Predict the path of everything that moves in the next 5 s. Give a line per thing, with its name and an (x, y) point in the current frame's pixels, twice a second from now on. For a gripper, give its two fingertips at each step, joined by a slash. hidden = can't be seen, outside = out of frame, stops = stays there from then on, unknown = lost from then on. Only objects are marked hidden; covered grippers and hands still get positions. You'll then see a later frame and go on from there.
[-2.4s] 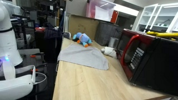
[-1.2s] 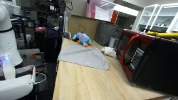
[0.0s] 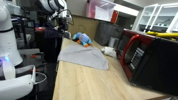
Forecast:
gripper: (65, 35)/(60, 37) (70, 38)/(65, 40) (71, 39)/(66, 40) (72, 42)/(67, 42) (73, 45)/(69, 44) (74, 46)/(70, 44) (76, 46)/(73, 45) (75, 46)/(75, 46) (76, 45)/(76, 45) (79, 44)/(79, 44) (82, 45)/(81, 45)

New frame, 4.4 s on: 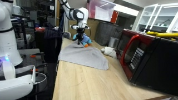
grey towel: (84, 55) (84, 55) (84, 56) (85, 56) (85, 57) (86, 57) (87, 58) (88, 58) stops
gripper: (79, 44)/(79, 44) (81, 45)/(81, 45) (84, 47)/(83, 47) (86, 47)/(86, 46) (89, 49)/(89, 49) (93, 51)/(92, 51) (97, 52)/(96, 52) (101, 55)/(100, 55) (104, 60)/(104, 60) (107, 62)/(105, 61) (112, 60)/(105, 58)

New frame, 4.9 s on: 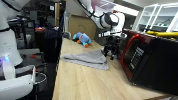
grey towel: (88, 59) (88, 59) (88, 59) (88, 59) (88, 59) (88, 60) (87, 60) (86, 61) stops
gripper: (111, 60)/(105, 58) (114, 61)/(104, 61) (124, 56)/(112, 60) (116, 53)/(107, 55) (104, 51)/(96, 51) (95, 55)/(88, 54) (93, 58)/(85, 56) (91, 61)/(83, 59) (89, 63)/(81, 61) (91, 62)/(83, 59) (90, 54)/(85, 50)

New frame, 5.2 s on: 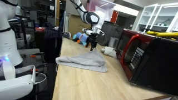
grey towel: (85, 61) (85, 61) (85, 61) (85, 61) (85, 61) (86, 58) (86, 56) (86, 55) stops
gripper: (91, 51)/(87, 47) (94, 48)/(90, 45) (97, 50)/(93, 49) (99, 52)/(95, 51) (98, 53)/(97, 52) (97, 50)/(97, 50) (94, 45)/(94, 45) (93, 43)/(93, 43) (93, 46)/(93, 46) (90, 46)/(90, 46) (88, 46)/(88, 46)

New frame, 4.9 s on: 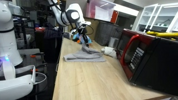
gripper: (88, 46)/(88, 46) (89, 48)/(89, 47) (88, 49)/(88, 49) (89, 47)/(89, 47) (90, 50)/(89, 49) (84, 51)/(84, 51) (79, 50)/(79, 50) (78, 48)/(76, 46) (79, 44)/(76, 42) (81, 48)/(79, 46) (89, 50)/(87, 48)

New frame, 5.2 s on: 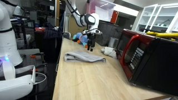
grey towel: (83, 57) (83, 57) (83, 57) (85, 57) (86, 56) (86, 54) stops
gripper: (91, 51)/(88, 50) (96, 57)/(93, 56) (100, 60)/(98, 59) (101, 58)/(100, 58) (100, 53)/(100, 53) (94, 48)/(94, 48) (89, 46)/(88, 46) (91, 44)/(88, 43) (90, 46)/(88, 45) (94, 51)/(93, 49) (95, 52)/(94, 51)

